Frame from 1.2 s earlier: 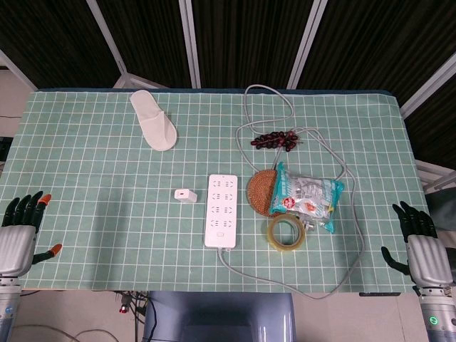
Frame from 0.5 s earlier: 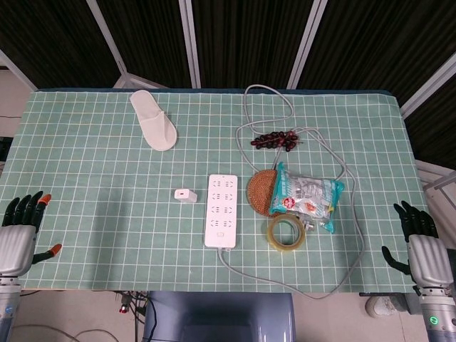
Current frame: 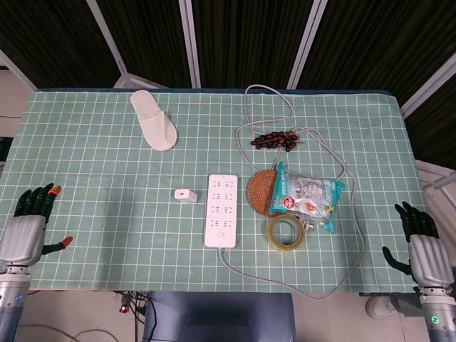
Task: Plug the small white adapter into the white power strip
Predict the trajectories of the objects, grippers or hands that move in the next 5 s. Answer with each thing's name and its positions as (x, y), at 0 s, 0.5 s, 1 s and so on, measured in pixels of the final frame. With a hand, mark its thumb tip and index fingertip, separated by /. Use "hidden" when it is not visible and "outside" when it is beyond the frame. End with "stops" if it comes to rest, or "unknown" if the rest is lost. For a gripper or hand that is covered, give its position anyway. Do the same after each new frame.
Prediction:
small white adapter: (185, 195) (185, 195) (185, 195) (185, 195) (185, 195) (186, 195) (187, 191) (190, 183) (195, 181) hidden hidden
left robot hand: (71, 239)/(60, 187) (116, 216)/(114, 172) (155, 206)/(158, 174) (175, 204)/(179, 179) (182, 203)/(186, 184) (186, 202)/(188, 186) (187, 196)/(190, 182) (190, 188)/(194, 175) (200, 188)/(204, 175) (211, 191)/(216, 179) (218, 193)/(223, 182)

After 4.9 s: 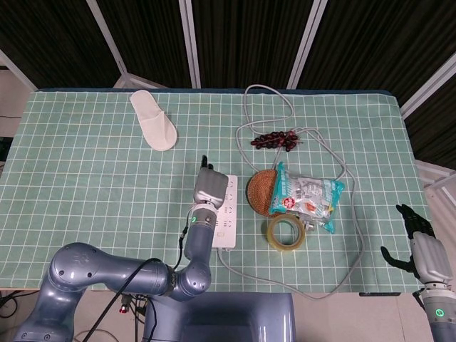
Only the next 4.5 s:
left robot hand: (217, 193)/(222, 182) (221, 194)/(226, 182) (222, 194)/(227, 183) (222, 195)/(227, 184) (222, 196)/(227, 185) (223, 197)/(228, 185) (224, 198)/(229, 186) (224, 199)/(229, 188) stops

